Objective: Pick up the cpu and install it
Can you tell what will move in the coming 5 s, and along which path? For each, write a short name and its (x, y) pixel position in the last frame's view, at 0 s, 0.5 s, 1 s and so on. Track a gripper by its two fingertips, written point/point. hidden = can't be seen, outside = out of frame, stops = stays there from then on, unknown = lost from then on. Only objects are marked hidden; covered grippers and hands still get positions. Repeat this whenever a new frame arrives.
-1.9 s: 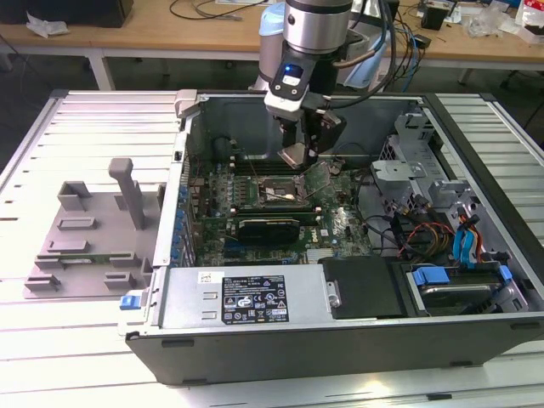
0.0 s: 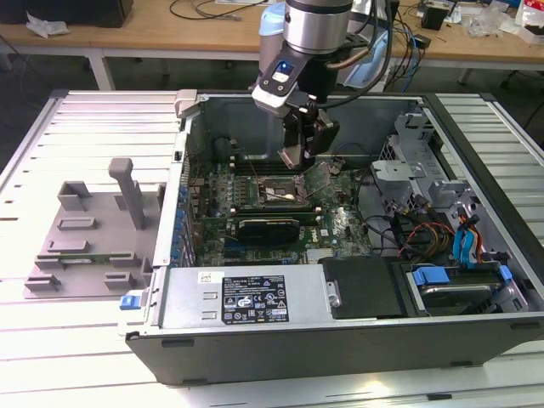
gripper: (304, 167)/(291, 150) (303, 167)/(291, 150) (301, 168)/(292, 150) (300, 168)/(293, 150) (298, 169)/(293, 151) (298, 169)/(293, 151) (298, 171)/(293, 152) (297, 174)/(293, 156) stops

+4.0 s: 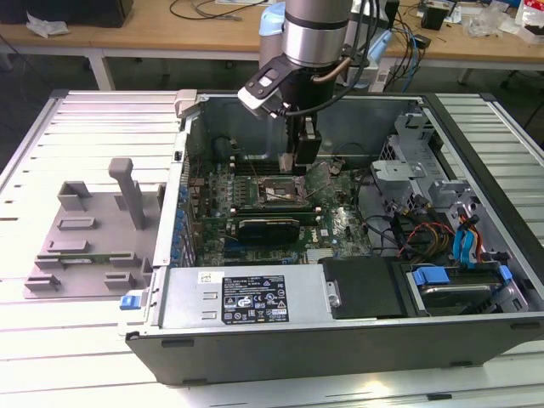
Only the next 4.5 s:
silver CPU chip: (292, 162) (292, 164) (291, 165) (291, 166) (289, 169) (287, 173) (284, 178) (281, 182) (280, 185) (280, 188)
gripper: (296, 175)/(292, 157) (296, 176)/(292, 158) (295, 177)/(291, 159) (295, 178)/(291, 160) (293, 180)/(290, 162) (290, 185)/(286, 167) (287, 189)/(283, 172) (285, 192)/(282, 174) (283, 196)/(279, 179) (281, 200)/(278, 183)

